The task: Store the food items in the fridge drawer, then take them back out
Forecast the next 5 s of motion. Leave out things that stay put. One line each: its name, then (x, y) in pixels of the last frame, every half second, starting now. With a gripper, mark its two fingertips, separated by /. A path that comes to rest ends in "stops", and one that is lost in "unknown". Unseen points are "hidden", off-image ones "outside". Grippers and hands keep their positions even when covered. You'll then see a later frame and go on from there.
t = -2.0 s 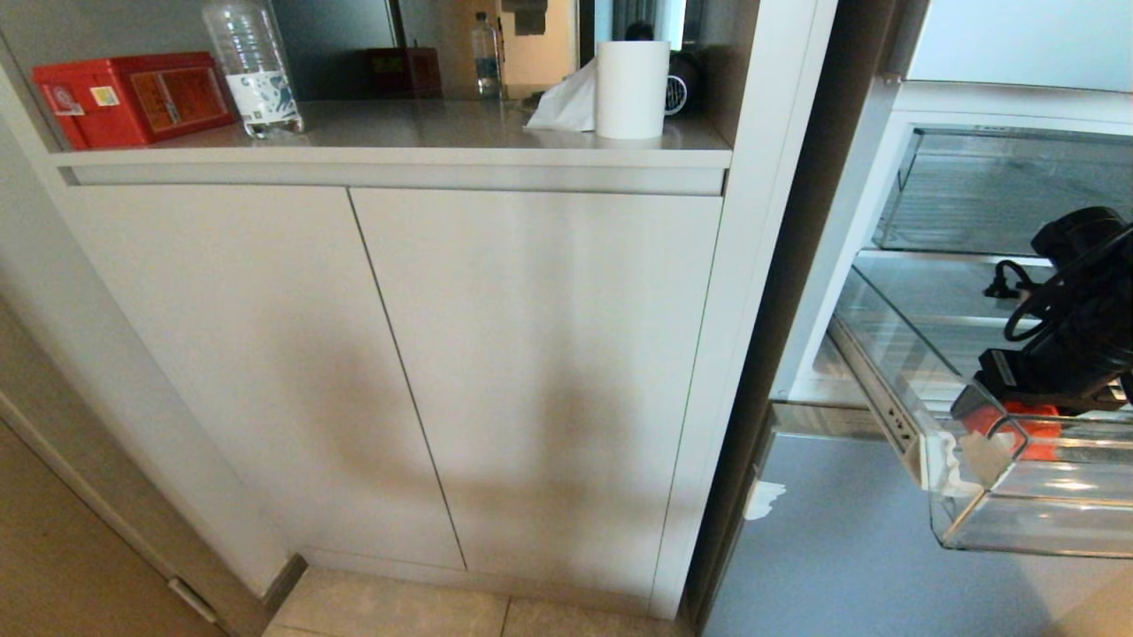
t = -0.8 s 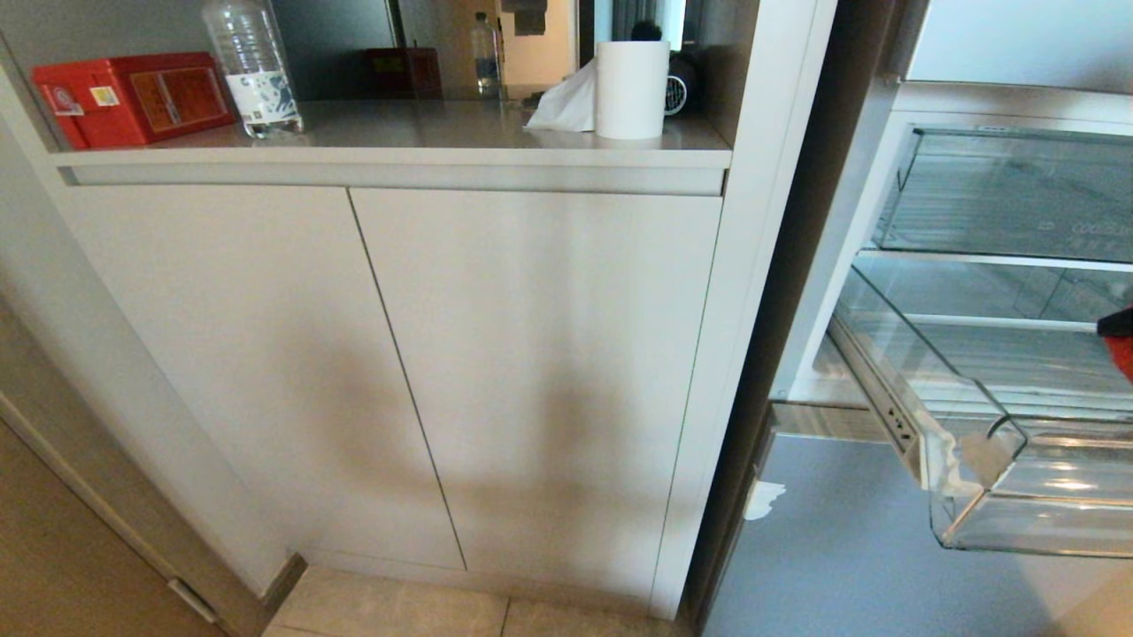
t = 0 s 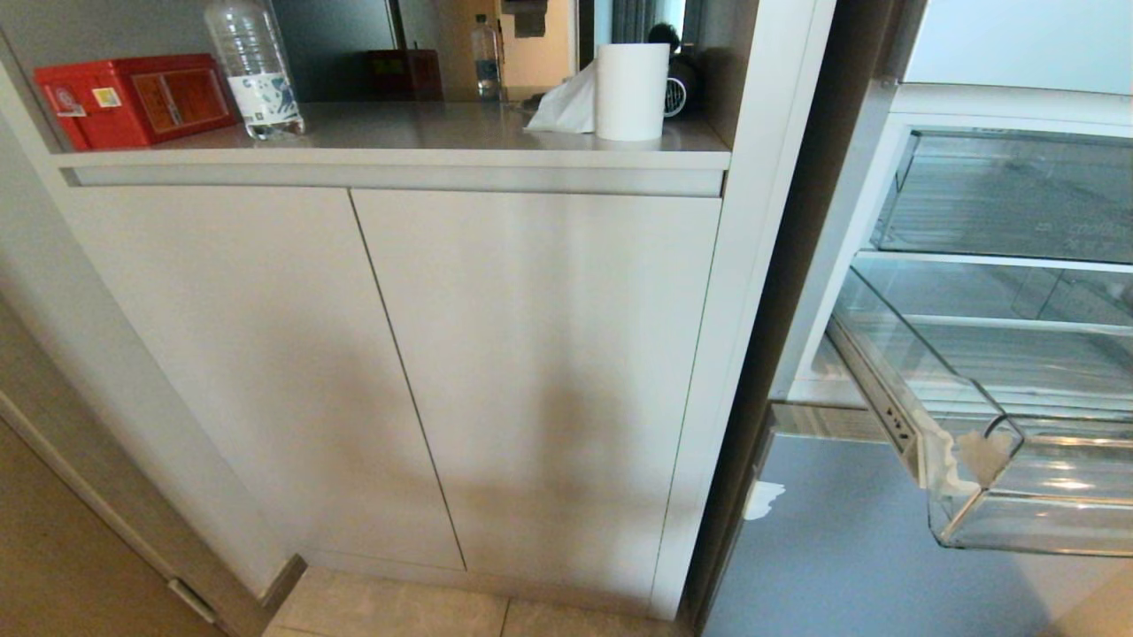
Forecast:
red round fruit: hidden hidden hidden hidden (993, 352) (931, 338) (869, 324) (811, 311) stops

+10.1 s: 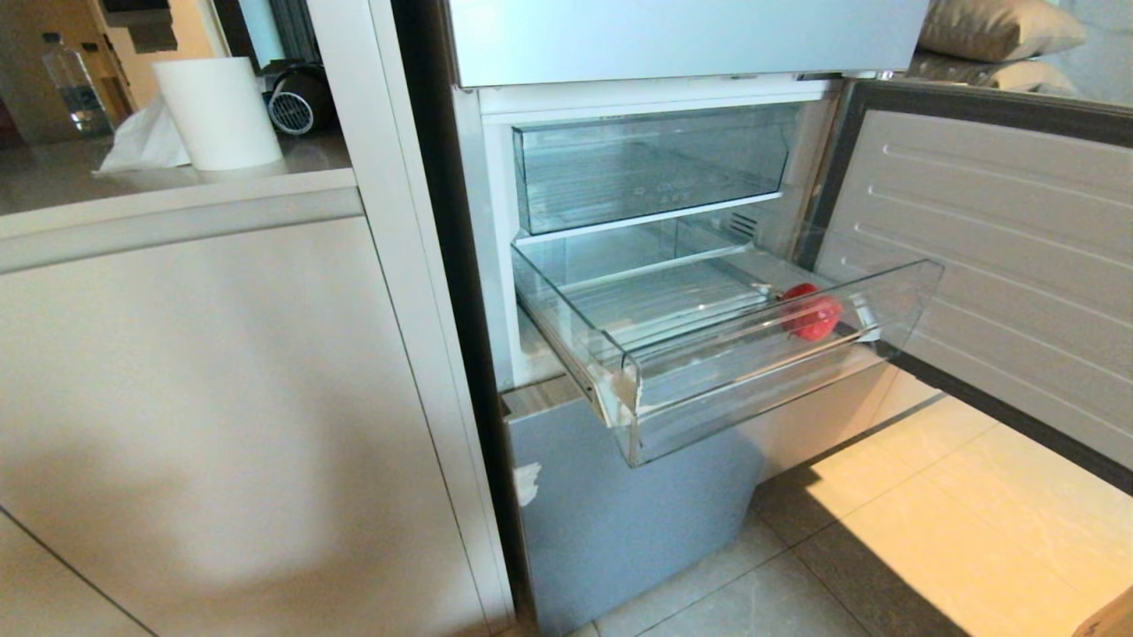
red round fruit: (811, 311) (811, 311) (803, 332) (791, 366) (784, 386) (791, 402) (809, 434) (814, 444) stops
robot's right gripper: outside outside outside outside outside outside outside outside (1115, 526)/(1118, 526) (895, 429)/(897, 429) (854, 406)/(882, 403)

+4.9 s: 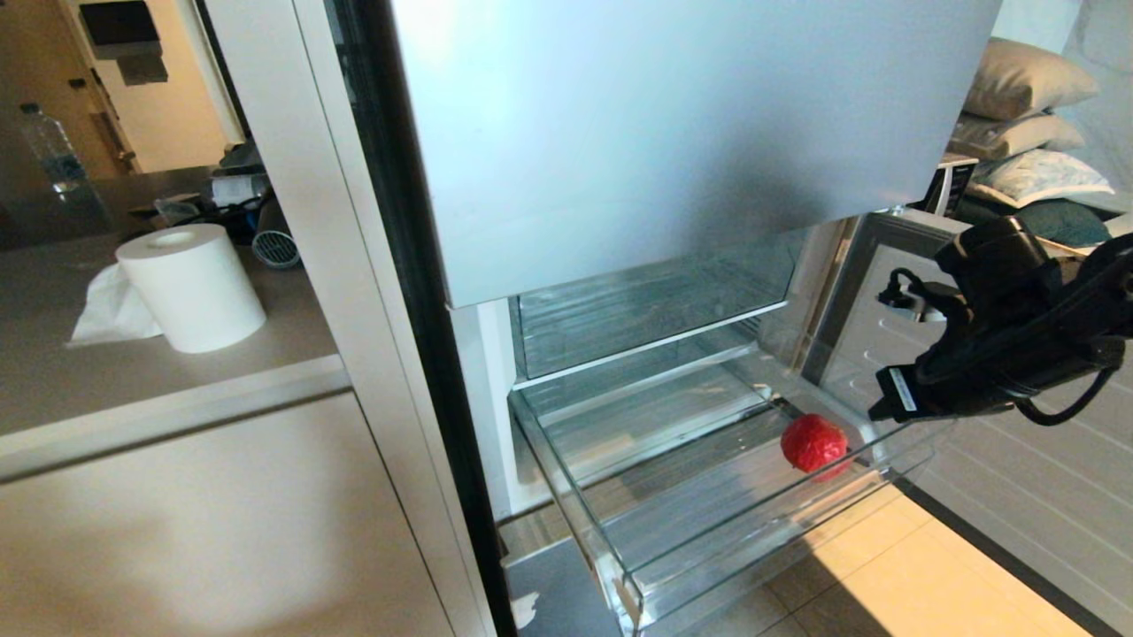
red round fruit: (814, 444) (814, 444) (814, 444) (814, 444) (814, 444) (814, 444) (814, 444) (813, 444) (805, 430) (792, 395) (819, 362)
robot's right gripper: (860, 408)/(882, 406) (811, 408)/(867, 405) (773, 410)/(838, 412) (763, 411)/(834, 415) (757, 413)/(831, 420) (761, 418)/(837, 425) (764, 426)/(842, 432) (770, 434)/(839, 440) (766, 412)/(816, 417) (759, 382)/(809, 386) (772, 347)/(832, 349)

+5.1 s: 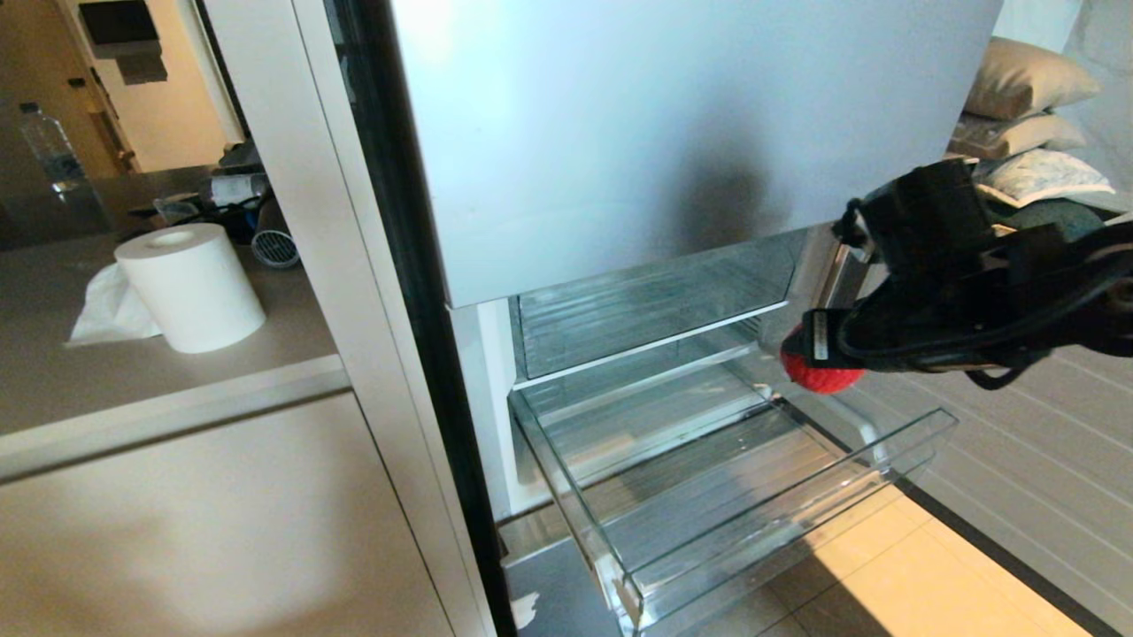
red round fruit: (823, 357) (1090, 362) hidden hidden hidden hidden hidden hidden hidden hidden hidden
robot's right gripper: (781, 342)/(843, 345) (1038, 339)/(1126, 338) outside outside outside outside outside stops

